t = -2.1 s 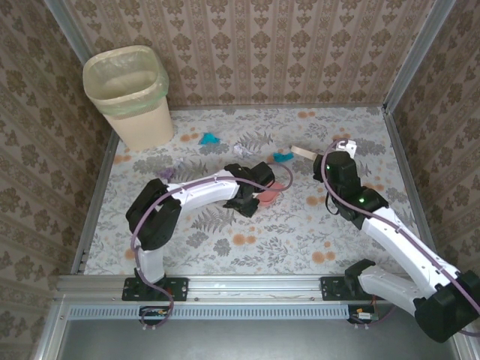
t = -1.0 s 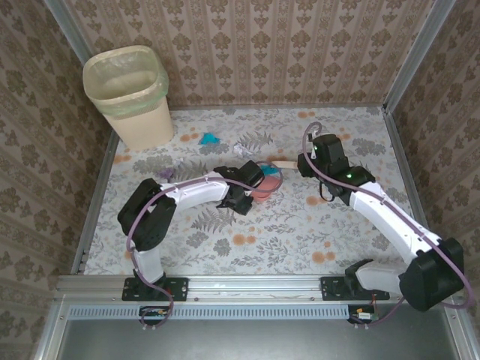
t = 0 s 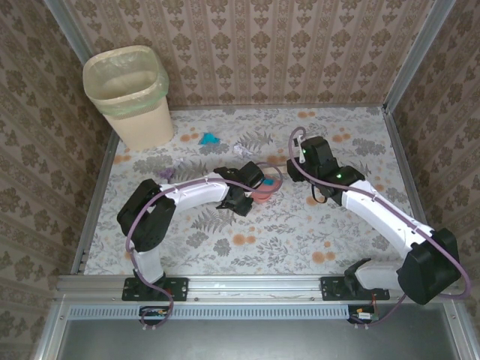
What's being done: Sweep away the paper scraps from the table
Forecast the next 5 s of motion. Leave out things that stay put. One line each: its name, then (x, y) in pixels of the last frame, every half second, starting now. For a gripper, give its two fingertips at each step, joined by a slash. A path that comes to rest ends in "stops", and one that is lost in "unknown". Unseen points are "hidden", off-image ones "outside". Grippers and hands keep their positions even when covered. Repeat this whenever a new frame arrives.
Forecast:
pink dustpan: (259, 187) (260, 188) (257, 184) (250, 178) (218, 147) (178, 110) (157, 87) (147, 69) (136, 53) (126, 44) (129, 44)
beige hand brush: (277, 169) (284, 167) (301, 161) (325, 153) (290, 163) (258, 182) (248, 191) (243, 194) (239, 196) (238, 195) (232, 183)
blue paper scrap: (266, 181) (265, 189) (261, 190) (255, 185) (226, 152) (181, 114) hidden hidden hidden hidden hidden
robot's left gripper: (238, 207)/(242, 209) (238, 207)/(243, 210) (240, 207)/(244, 210) (231, 202)/(236, 205) (205, 182)/(211, 184) (163, 145)/(170, 144) (157, 110)/(163, 108) (152, 88)/(156, 84) (146, 80)/(147, 74) (139, 65)/(138, 59) (142, 64)/(141, 58)
robot's right gripper: (291, 163)/(298, 162) (294, 167)/(301, 165) (329, 158)/(337, 159) (350, 158)/(356, 161) (312, 161)/(318, 161) (266, 176)/(271, 173) (257, 185)/(262, 182) (254, 188)/(259, 184) (252, 188)/(257, 184) (251, 188)/(255, 183) (248, 176)/(253, 172)

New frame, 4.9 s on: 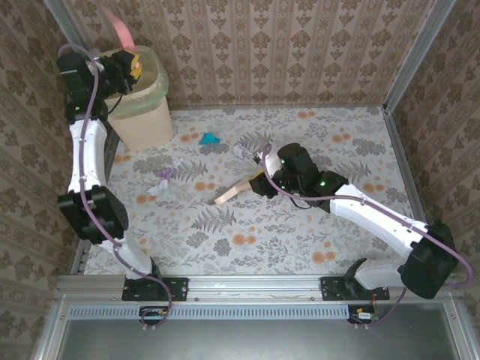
pink dustpan: (123, 36) (154, 76) (155, 145) (149, 158) (144, 159) (144, 160) (156, 160) (194, 169) (223, 208) (229, 213) (235, 218)
beige hand brush: (236, 189) (214, 160) (173, 156) (160, 160) (166, 170) (188, 173) (218, 184) (248, 166) (267, 163) (262, 173) (258, 184)
purple paper scrap: (167, 173) (167, 173) (167, 173) (167, 173) (174, 175) (193, 179) (221, 193) (235, 200) hidden hidden hidden
small white paper scrap: (179, 164) (179, 164) (179, 164) (179, 164) hidden hidden hidden (249, 193) (248, 191) hidden hidden
robot's left gripper: (140, 62)/(138, 56) (164, 111)/(164, 107) (163, 179)/(167, 175) (154, 192)/(159, 189) (151, 192)/(156, 189) (151, 192)/(156, 189) (161, 193)/(166, 190) (188, 203)/(193, 203) (204, 235)/(209, 236) (211, 246)/(216, 249) (214, 243)/(220, 246)
robot's right gripper: (249, 181)/(254, 177) (232, 157)/(237, 154) (188, 146)/(193, 143) (169, 144)/(174, 141) (177, 157)/(183, 154) (197, 165)/(203, 161) (226, 176)/(232, 173) (265, 161)/(272, 160) (281, 159)/(288, 159) (278, 162)/(285, 162) (273, 172)/(280, 170)

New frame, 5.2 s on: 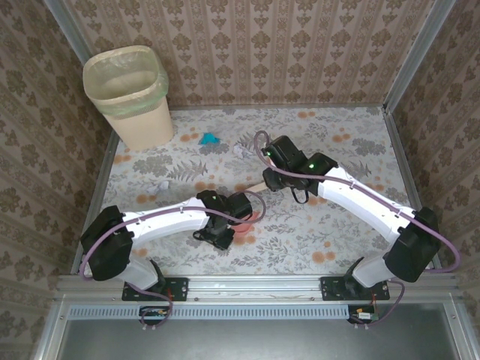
pink dustpan: (237, 220) (235, 219) (233, 218) (230, 216) (228, 214) (226, 205) (214, 179) (197, 146) (171, 99) (155, 64) (140, 49)
beige hand brush: (256, 188) (257, 182) (258, 176) (246, 188) (255, 195) (270, 174) (276, 167) (279, 162) (271, 166) (265, 171) (265, 172)
small white paper scrap: hidden hidden hidden hidden hidden hidden hidden hidden (173, 106) (157, 75) hidden
robot's left gripper: (215, 241)/(220, 244) (213, 240)/(218, 242) (211, 240)/(216, 243) (210, 239)/(215, 242) (208, 239)/(213, 241) (209, 236)/(215, 239) (207, 224)/(213, 227) (182, 183)/(189, 184) (167, 125)/(174, 124) (156, 97)/(161, 93) (153, 78)/(155, 73)
robot's right gripper: (269, 178)/(275, 175) (274, 185)/(280, 182) (274, 168)/(280, 166) (254, 179)/(260, 176) (263, 189)/(268, 185) (292, 165)/(298, 164) (302, 158)/(309, 159) (299, 159)/(305, 159) (288, 163)/(293, 163) stops

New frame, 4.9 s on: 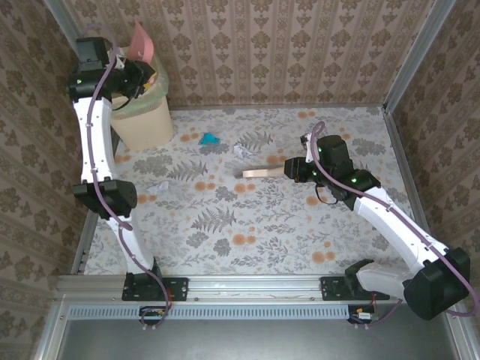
pink dustpan: (141, 49) (138, 51) (134, 45) (141, 43) (166, 61) (155, 125) (132, 145) (122, 148) (120, 148) (124, 150) (171, 156)
beige hand brush: (265, 172) (264, 173) (264, 173) (264, 171) (257, 163) (213, 178) (169, 187) (158, 189) (176, 187) (227, 183) (245, 177)
white paper scrap: (158, 187) (158, 187) (158, 187) (158, 187) (158, 187) (158, 187) hidden hidden hidden (235, 187) (241, 188)
robot's left gripper: (152, 79)/(154, 74) (152, 77)/(152, 71) (149, 67)/(147, 61) (153, 66)/(152, 59) (177, 95)/(178, 90) (164, 165)/(168, 162) (145, 185)/(151, 182) (131, 185)/(137, 181) (133, 185)/(138, 182) (136, 185)/(141, 182) (169, 188)/(174, 186)
robot's right gripper: (285, 165)/(290, 164) (284, 165)/(290, 165) (284, 166)/(290, 166) (284, 165)/(290, 165) (286, 157)/(292, 157) (230, 177)/(234, 172) (181, 187)/(184, 182) (158, 185)/(161, 179) (186, 189)/(189, 183) (240, 183)/(244, 177) (260, 180)/(265, 175)

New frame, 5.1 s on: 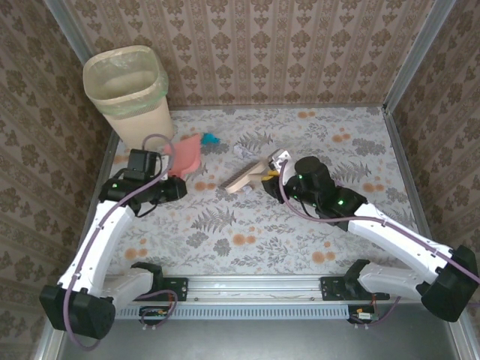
pink dustpan: (181, 157) (206, 183) (225, 208) (232, 216) (230, 212) (229, 208) (229, 207) (225, 204) (221, 201) stops
beige hand brush: (247, 175) (274, 163) (277, 166) (265, 172) (252, 186) (252, 188) (259, 180) (257, 181) (255, 182) (245, 181) (234, 184)
robot's left gripper: (178, 190)/(184, 189) (191, 213)/(197, 214) (207, 235)/(213, 238) (207, 238)/(212, 240) (207, 232)/(213, 235) (207, 230)/(213, 232) (207, 229)/(213, 231) (207, 228)/(212, 231) (201, 224)/(206, 226) stops
robot's right gripper: (263, 178)/(268, 174) (294, 163)/(301, 162) (296, 163)/(303, 163) (283, 167)/(290, 168) (264, 176)/(271, 174) (267, 184)/(273, 181) (276, 171)/(282, 169) (258, 172)/(264, 170) (269, 178)/(275, 175) (260, 166)/(266, 165) (243, 174)/(249, 171)

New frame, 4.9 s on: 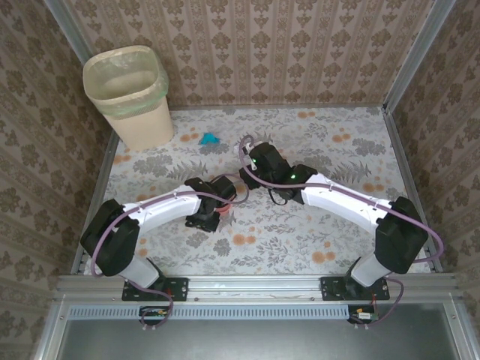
pink dustpan: (218, 200) (216, 200) (221, 191) (217, 170) (193, 126) (174, 84) (157, 62) (142, 51) (132, 48) (127, 47) (147, 32)
beige hand brush: (233, 184) (239, 187) (258, 172) (293, 151) (297, 153) (296, 155) (294, 156) (291, 157) stops
white paper scrap: hidden hidden hidden (228, 177) (200, 133) (178, 92) (158, 71) (140, 62) hidden hidden hidden
robot's left gripper: (199, 224)/(205, 226) (201, 224)/(206, 226) (206, 221)/(211, 224) (204, 202)/(211, 204) (181, 160)/(188, 161) (170, 118)/(177, 117) (155, 98)/(161, 96) (155, 85)/(157, 80) (146, 73)/(145, 68) (144, 68)/(143, 62) (164, 64)/(164, 58)
robot's right gripper: (243, 172)/(249, 170) (253, 177)/(259, 174) (274, 170)/(281, 169) (313, 157)/(320, 158) (312, 157)/(319, 158) (311, 157)/(318, 159) (309, 157)/(316, 159) (307, 158)/(314, 159) stops

